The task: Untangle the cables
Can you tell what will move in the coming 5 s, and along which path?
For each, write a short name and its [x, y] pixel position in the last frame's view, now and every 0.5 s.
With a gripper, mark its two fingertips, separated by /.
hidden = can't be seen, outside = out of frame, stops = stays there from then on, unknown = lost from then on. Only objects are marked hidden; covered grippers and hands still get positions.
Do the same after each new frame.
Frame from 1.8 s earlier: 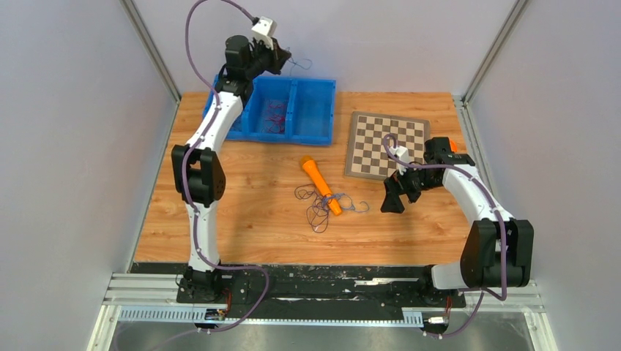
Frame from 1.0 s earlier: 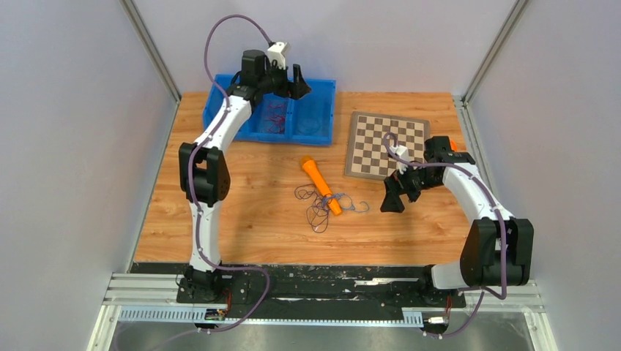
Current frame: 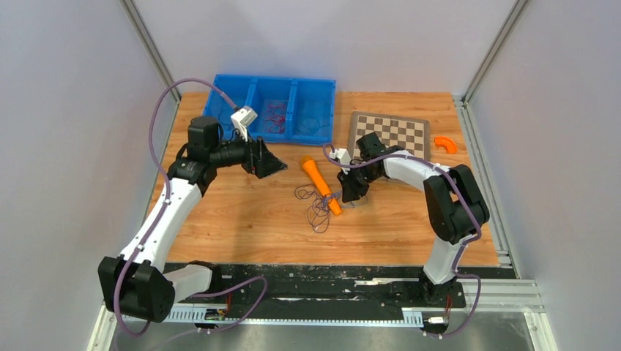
thin dark purple cable: [314, 207] [314, 207] [314, 207] [320, 206] [320, 206] [319, 206] [306, 190] [275, 147] [270, 139] [264, 134] [254, 127]
thin dark purple cable: [318, 208] [318, 208] [318, 207] [322, 202] [324, 200] [323, 199] [317, 196] [288, 169] [289, 168] [282, 167] [275, 169]
thin blue cable: [343, 204] [343, 203] [340, 200] [338, 196] [337, 195] [336, 194] [348, 201] [354, 217] stops
robot's left gripper: [273, 155]/[286, 165] [267, 155]/[281, 163] [267, 156]/[281, 164] [276, 183]/[287, 197] [303, 204]/[309, 224] [307, 206]/[312, 218] [286, 170]/[286, 170] [220, 79]/[220, 79] [228, 78]/[228, 78] [231, 74]/[231, 74] [225, 71]/[225, 71]
robot's right gripper: [343, 201]/[344, 199] [339, 198]/[347, 181] [341, 198]/[341, 198] [334, 182]/[334, 182] [331, 185]/[331, 185] [331, 185]/[331, 185] [354, 195]/[354, 195] [365, 213]/[365, 212] [335, 176]/[344, 154] [272, 172]/[275, 155] [274, 170]/[274, 169]

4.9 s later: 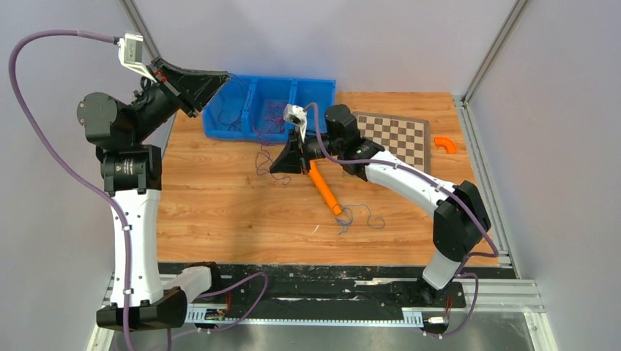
thin dark purple cable: [257, 131] [233, 97] [202, 39] [207, 76] [213, 94] [227, 115] stops
thin dark purple cable: [272, 167] [301, 184] [306, 199] [302, 201] [306, 197] [302, 189] [295, 173] [296, 180] [268, 173] [228, 106] [226, 107]
robot's left gripper: [227, 72]/[227, 72] [190, 40]/[190, 40] outside [174, 46]/[174, 46] [194, 71]/[194, 71] [210, 82]/[233, 85] [242, 116]/[258, 140] [294, 156]/[301, 183] [287, 160]/[287, 160] [221, 73]/[221, 73] [215, 65]/[217, 65]
robot's right gripper: [271, 168]/[271, 168] [314, 188]/[314, 187] [321, 202]/[321, 202] [321, 202]/[321, 202] [317, 192]/[317, 191] [312, 181]/[312, 181] [309, 162]/[309, 161] [306, 166]/[306, 165] [319, 168]/[321, 162] [326, 174]/[334, 159] [330, 171]/[340, 160]

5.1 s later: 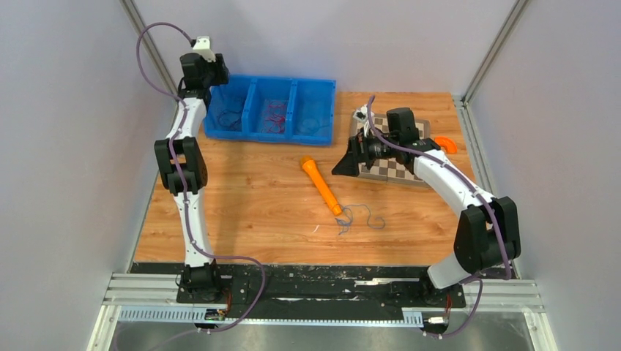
thin blue cable: [357, 218] [357, 219] [358, 219] [360, 209] [354, 194] [344, 189] [325, 171] [312, 134] [311, 117] stops
robot's left gripper: [213, 69]/[227, 69] [197, 66]/[223, 69] [212, 111]/[236, 115] [220, 119]/[242, 125] [276, 134]/[288, 159] [325, 153]/[331, 179] [330, 176]/[330, 176] [308, 99]/[308, 99] [289, 85]/[311, 93] [226, 99]/[251, 107] [209, 179]/[236, 182]
robot's right gripper: [333, 171]/[343, 161] [356, 195]/[370, 180] [356, 218]/[367, 201] [361, 207]/[362, 207] [347, 169]/[348, 168] [343, 176]/[343, 175] [345, 186]/[346, 167] [386, 156]/[399, 146] [390, 161]/[405, 153] [398, 168]/[420, 158] [398, 190]/[422, 184]

